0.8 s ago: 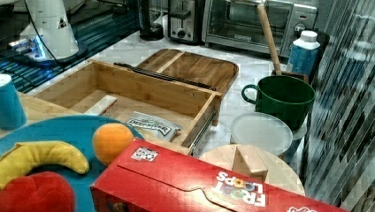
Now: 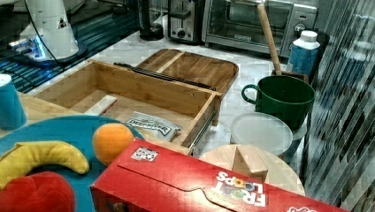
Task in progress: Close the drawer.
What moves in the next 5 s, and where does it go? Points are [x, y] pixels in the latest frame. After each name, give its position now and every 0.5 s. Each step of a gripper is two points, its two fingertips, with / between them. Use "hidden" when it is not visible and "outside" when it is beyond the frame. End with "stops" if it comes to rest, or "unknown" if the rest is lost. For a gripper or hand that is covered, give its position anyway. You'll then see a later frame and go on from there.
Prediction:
wooden drawer with black handle: [131, 108] [131, 108] [131, 108] [131, 108] [131, 108] [131, 108] [125, 113] [110, 127] [94, 141] [75, 158] [68, 165]
robot gripper: outside outside [198, 25]/[200, 23] [193, 37]/[195, 35] [184, 59]/[186, 57] [175, 74]/[177, 71] [164, 85]/[167, 82] [153, 96]/[156, 92] [142, 107]/[145, 103] [127, 121]/[130, 117] [122, 126]/[125, 122]

